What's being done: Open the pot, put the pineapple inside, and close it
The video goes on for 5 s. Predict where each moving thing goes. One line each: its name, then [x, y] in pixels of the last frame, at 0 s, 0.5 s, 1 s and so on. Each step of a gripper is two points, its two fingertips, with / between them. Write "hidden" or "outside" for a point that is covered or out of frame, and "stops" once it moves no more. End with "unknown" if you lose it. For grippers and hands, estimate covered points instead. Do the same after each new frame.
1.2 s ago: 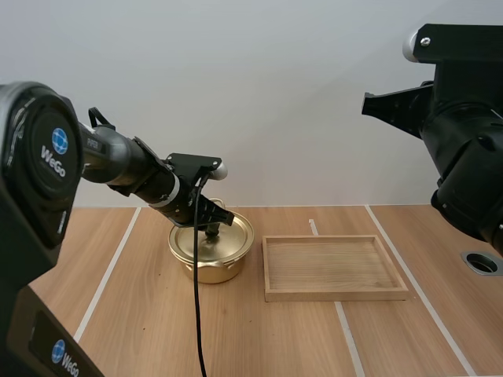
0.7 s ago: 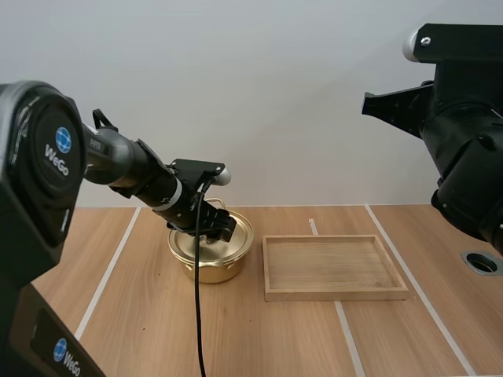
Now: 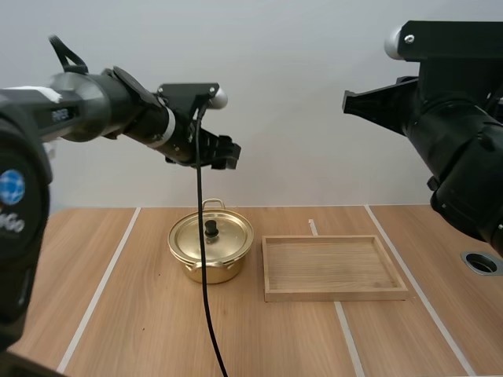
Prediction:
robot's left gripper: [203, 159]/[236, 163] [174, 59]/[204, 64] [137, 49]/[153, 50] [138, 119]/[152, 120] [159, 144]/[173, 145] [153, 171]/[166, 171] [149, 222]/[163, 225] [156, 252]/[169, 255] [144, 258]/[156, 263] stops
robot's right gripper: [398, 88]/[398, 88] [390, 81]/[390, 81] [395, 73]/[395, 73] [379, 149]/[379, 149] [363, 195]/[363, 195] [356, 196]/[356, 196] [356, 233]/[356, 233] [375, 238]/[375, 238] [451, 258]/[451, 258] [457, 258]/[457, 258] [460, 250]/[460, 250]

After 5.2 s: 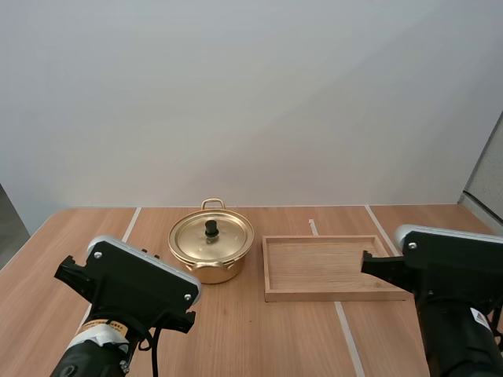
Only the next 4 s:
robot's left gripper: [144, 258]/[155, 263] [144, 258]/[155, 263] [144, 258]/[155, 263] [144, 258]/[155, 263] [149, 259]/[161, 263] [152, 270]/[164, 269] [140, 272]/[152, 271] stops
robot's right gripper: [420, 235]/[420, 235] [352, 273]/[352, 273] [355, 280]/[355, 280] stops

